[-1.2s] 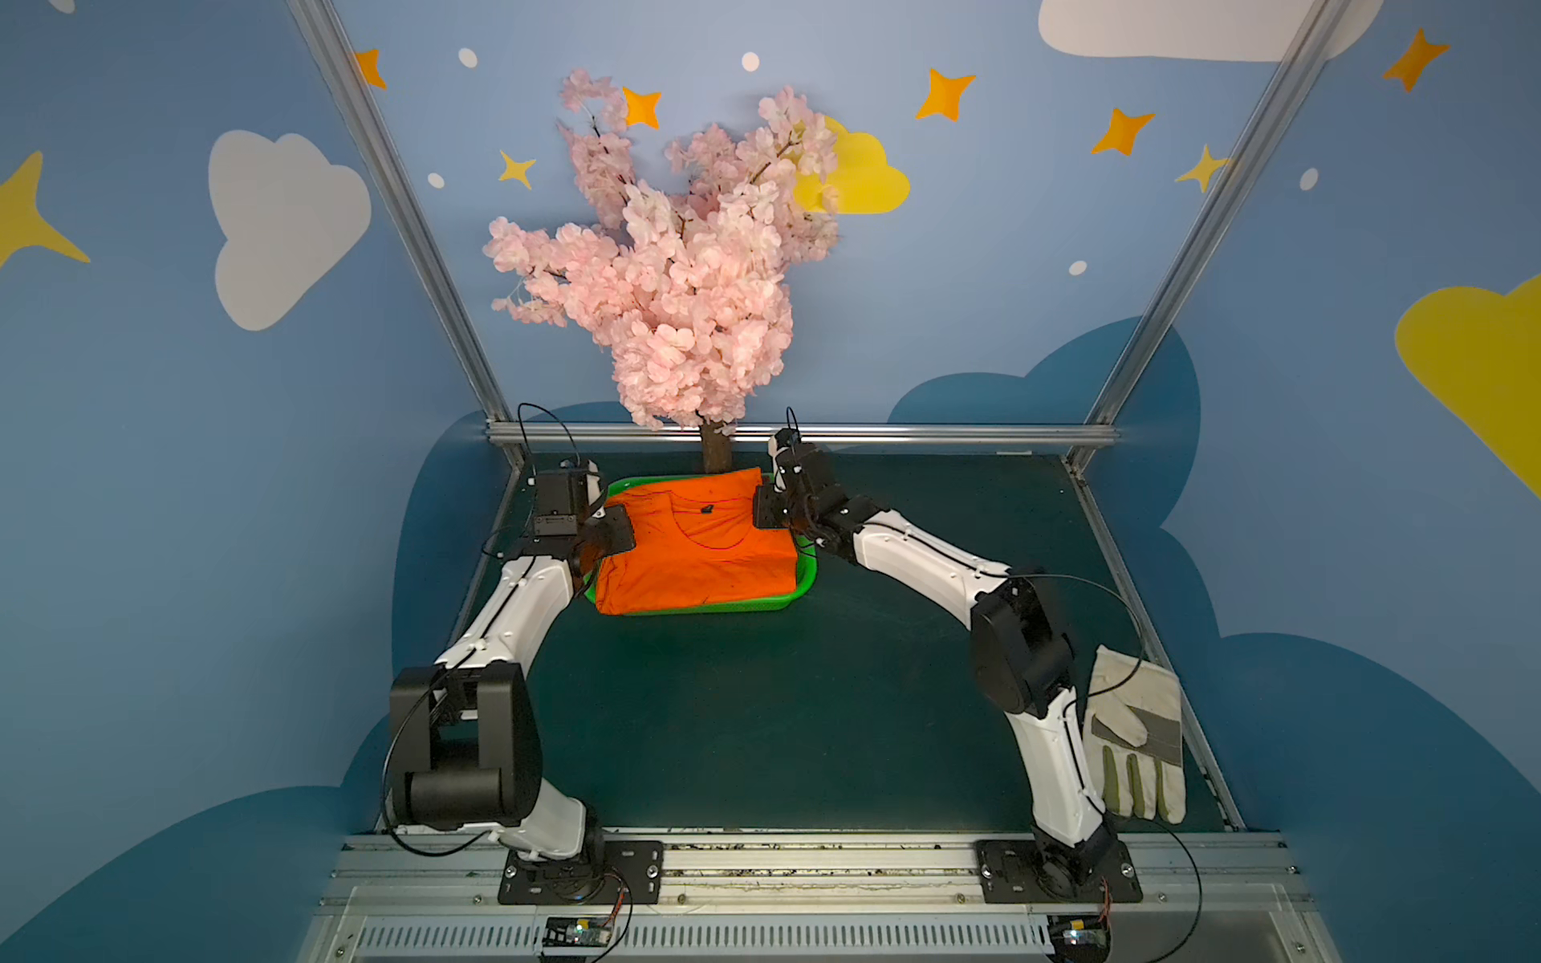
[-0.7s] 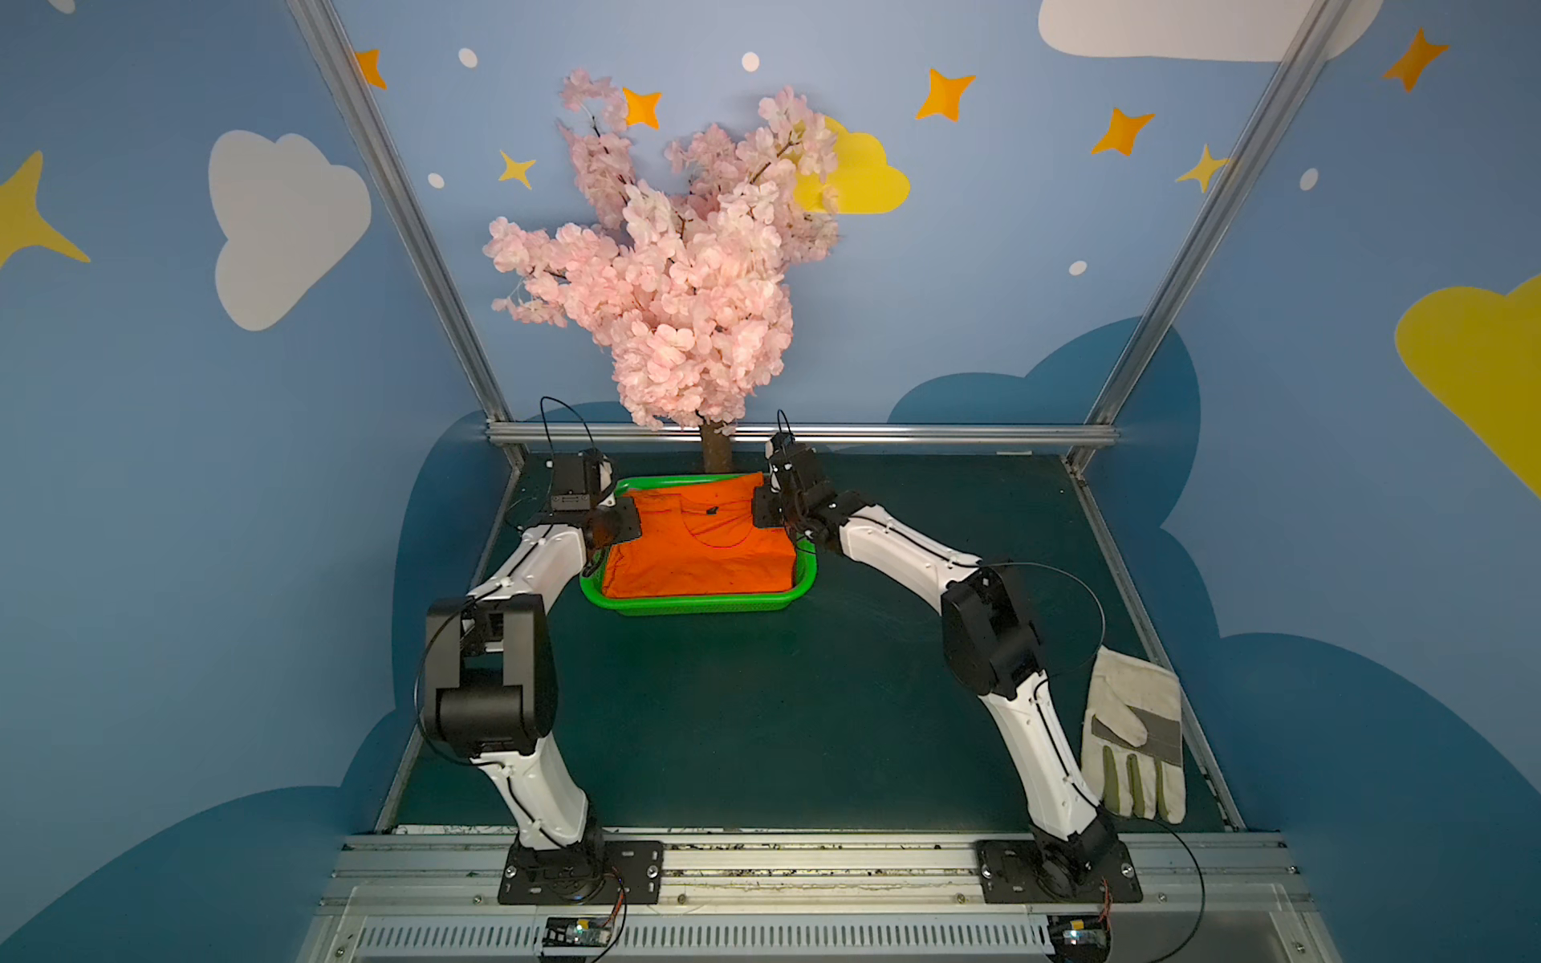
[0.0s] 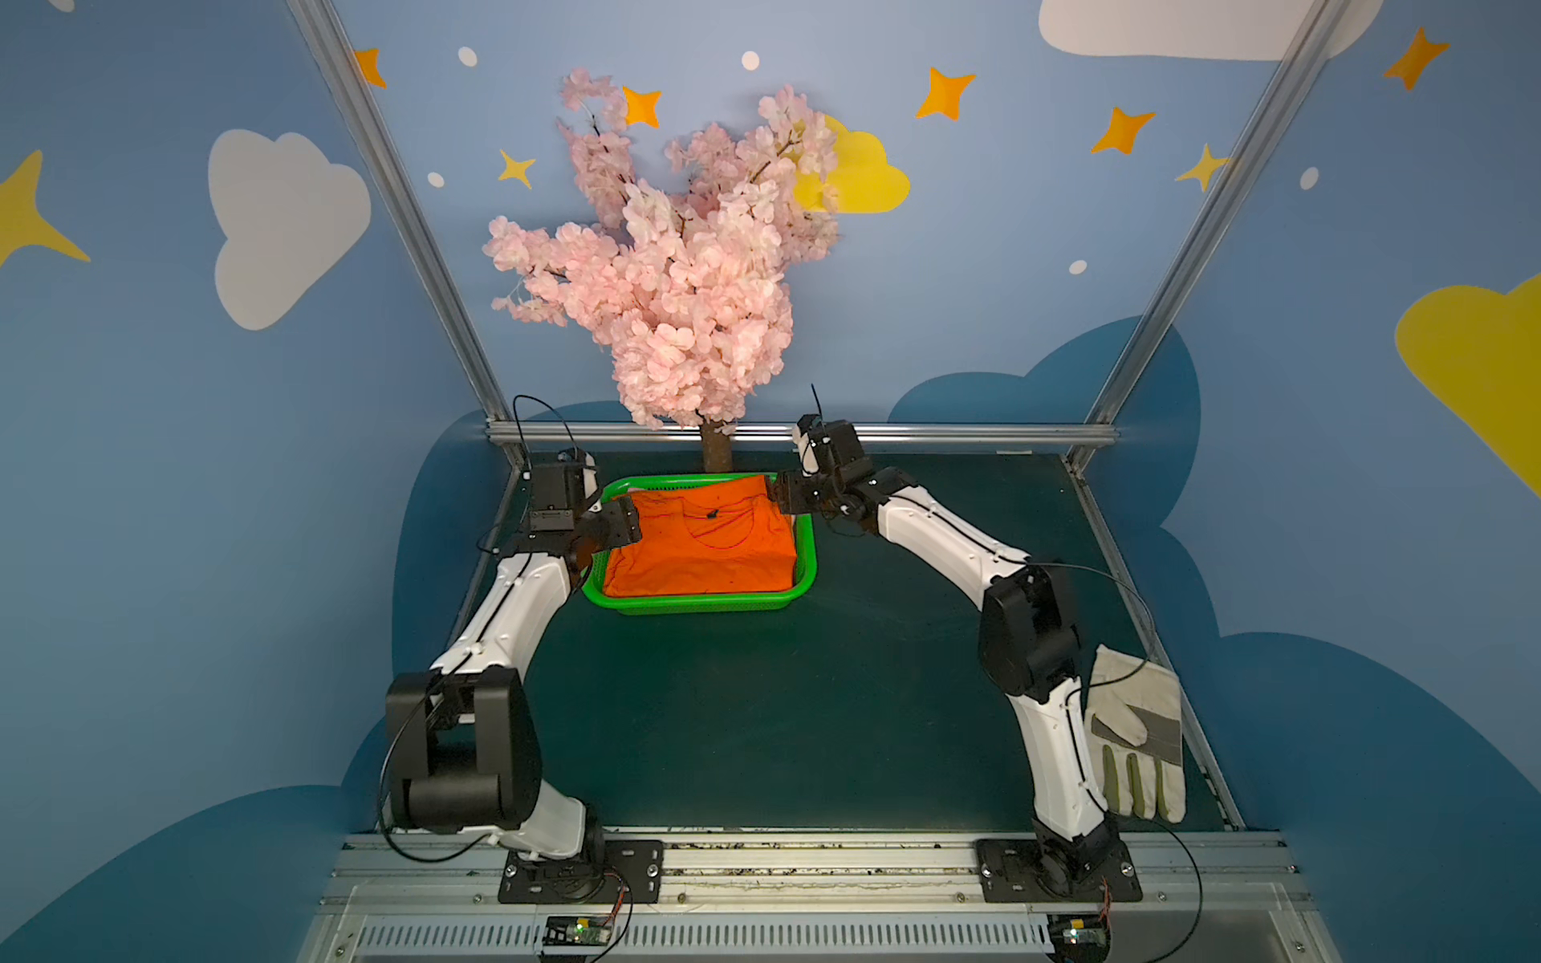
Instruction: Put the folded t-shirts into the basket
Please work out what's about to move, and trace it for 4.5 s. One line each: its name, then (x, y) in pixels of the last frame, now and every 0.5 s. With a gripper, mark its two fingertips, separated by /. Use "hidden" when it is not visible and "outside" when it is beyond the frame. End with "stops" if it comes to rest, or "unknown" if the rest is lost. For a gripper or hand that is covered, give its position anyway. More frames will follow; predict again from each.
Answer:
left gripper: (633, 510)/(631, 525) (657, 537)/(655, 563) (640, 569)/(642, 597) (628, 593)/(632, 622) (638, 578)/(639, 607) (653, 568)/(652, 597) (667, 564)/(664, 593) (674, 562)/(671, 591) stops
right gripper: (780, 486)/(778, 501) (850, 486)/(850, 510) (938, 545)/(937, 569) (1006, 593)/(1003, 619) (996, 596)/(995, 622) (990, 594)/(990, 620) stops

